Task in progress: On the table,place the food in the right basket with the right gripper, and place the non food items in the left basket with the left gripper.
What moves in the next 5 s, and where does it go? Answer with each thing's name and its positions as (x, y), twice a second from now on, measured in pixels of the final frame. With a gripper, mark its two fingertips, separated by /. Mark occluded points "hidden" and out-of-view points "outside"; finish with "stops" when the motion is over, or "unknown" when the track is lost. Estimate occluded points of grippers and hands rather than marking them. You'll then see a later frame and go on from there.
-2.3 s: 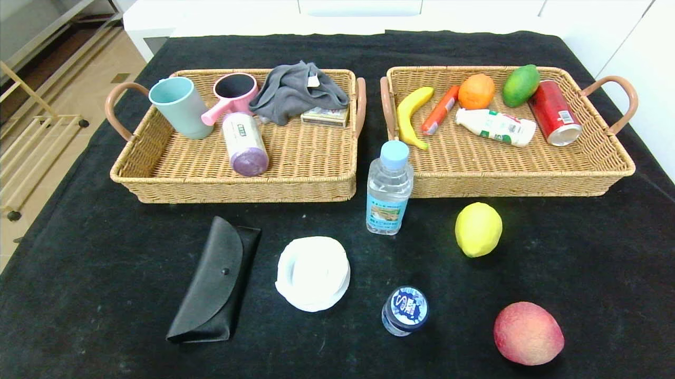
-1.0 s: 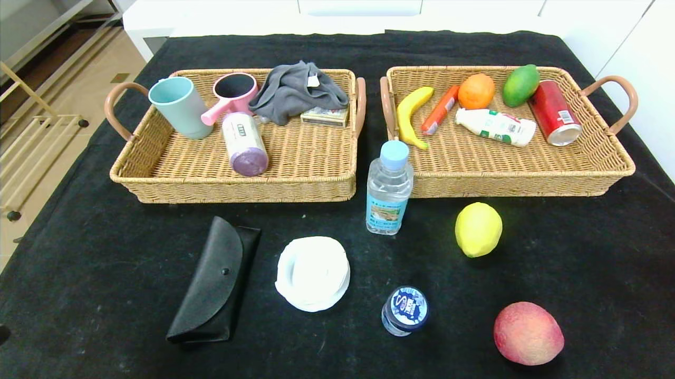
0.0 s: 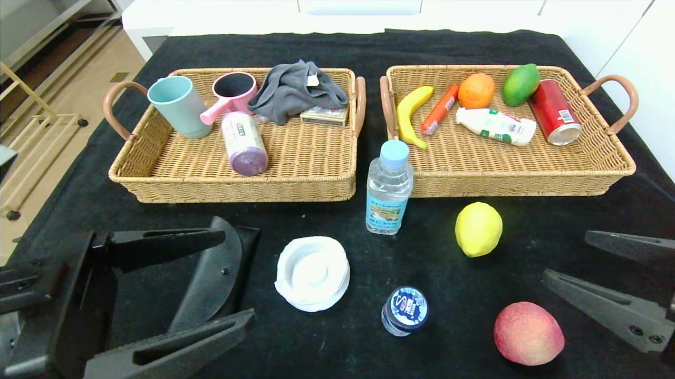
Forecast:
robot's left gripper: (220, 238)/(245, 320) (228, 235)/(260, 306) stops
robot's right gripper: (550, 275)/(590, 237) (535, 275)/(579, 236) (538, 256)/(596, 237) (504, 224)/(571, 227) (461, 208)/(527, 215) (459, 210)/(520, 219) (450, 214)/(509, 224) (449, 217)/(507, 226) (461, 219)/(497, 225) stops

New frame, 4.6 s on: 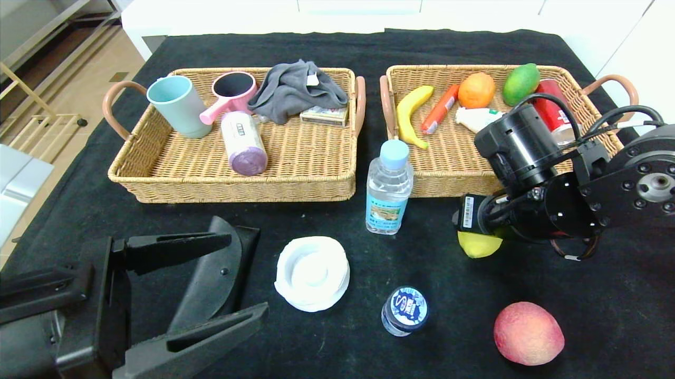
yellow lemon: (480, 231) (492, 227) (512, 210) (543, 174) (530, 144) (497, 127) (475, 126) (462, 128) (452, 134) (466, 139) (467, 140)
robot's left gripper: (227, 241)/(259, 313) (225, 238)/(257, 308) (224, 237)/(257, 307) (224, 239)/(257, 311) (224, 239)/(256, 311) (224, 239)/(256, 311) (222, 237)/(254, 310) (222, 237)/(254, 310) (220, 236)/(253, 308) (220, 235)/(253, 305) (220, 234)/(254, 300)
robot's right gripper: (460, 220)/(496, 226) (464, 217)/(500, 223) (489, 204)/(530, 210) (513, 160)/(556, 166) (502, 133)/(544, 137) (476, 115)/(513, 119) (457, 111)/(490, 116) (451, 113)/(486, 119) (447, 111)/(493, 118) (469, 123)/(528, 127) (510, 154)/(580, 157)

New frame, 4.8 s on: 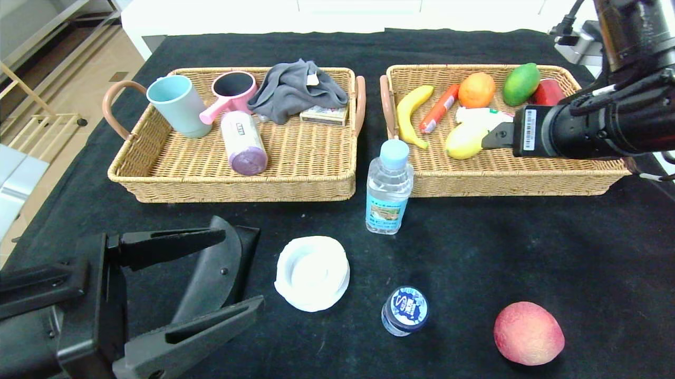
red peach: (528, 334) (528, 334) (528, 334) (528, 334) (528, 334) (528, 334) (528, 334) (529, 334) (529, 336) (532, 329) (539, 296)
robot's right gripper: (488, 142)/(554, 146) (527, 189)/(600, 191) (534, 264)/(608, 267) (521, 302)/(594, 304) (500, 317)/(572, 318) (490, 321)/(561, 326) (485, 322)/(555, 328) (495, 325)/(544, 329) (495, 325)/(544, 330) (496, 325)/(545, 328) (502, 287)/(551, 290)

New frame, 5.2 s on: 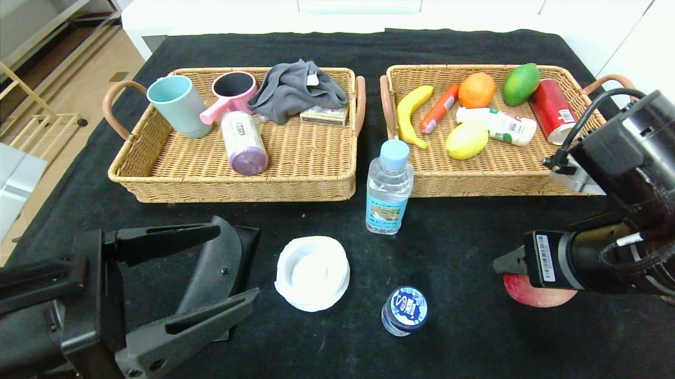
yellow lemon: (467, 140) (467, 140) (467, 140) (467, 140) (467, 140) (462, 136) (457, 134) (452, 134) stops
red peach: (540, 274) (535, 202) (525, 146) (526, 135) (526, 123) (508, 136) (495, 144) (489, 145) (486, 146) hidden hidden
robot's right gripper: (503, 266)/(552, 270) (500, 196)/(547, 203) (496, 140)/(541, 149) (506, 115)/(547, 124) (507, 116)/(546, 125) (505, 113)/(548, 124) (501, 112)/(552, 126) (500, 126)/(557, 139) (493, 180)/(554, 185) (466, 219)/(526, 207) (411, 218)/(480, 204)

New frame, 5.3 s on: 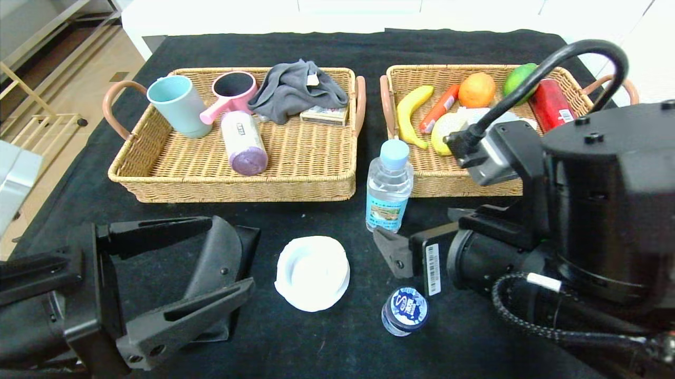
clear water bottle with blue cap: (388, 189) (388, 189) (388, 189) hidden hidden hidden hidden hidden (402, 165) (428, 126) (451, 82)
robot's right gripper: (381, 230)/(454, 212) (351, 213)/(426, 202) (350, 199)/(422, 194) (354, 182)/(422, 183) (352, 181)/(418, 182) (369, 181)/(408, 182) (369, 182)/(407, 182) (369, 182)/(408, 182) (373, 159)/(416, 158) (401, 119)/(446, 120) (425, 74)/(470, 78)

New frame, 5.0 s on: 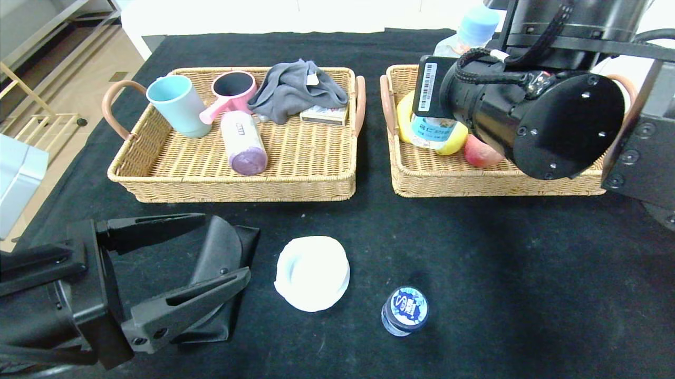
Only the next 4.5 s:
clear water bottle with blue cap: (451, 82) (441, 89) (430, 109) (423, 124) stops
robot's right gripper: (425, 74)/(470, 78) (421, 77)/(460, 82) (413, 101)/(449, 105) (408, 121)/(442, 124) (404, 126)/(443, 128) (400, 129)/(452, 132) (403, 140)/(467, 140) (415, 194)/(484, 191) (387, 241)/(459, 234) (376, 279)/(447, 266)

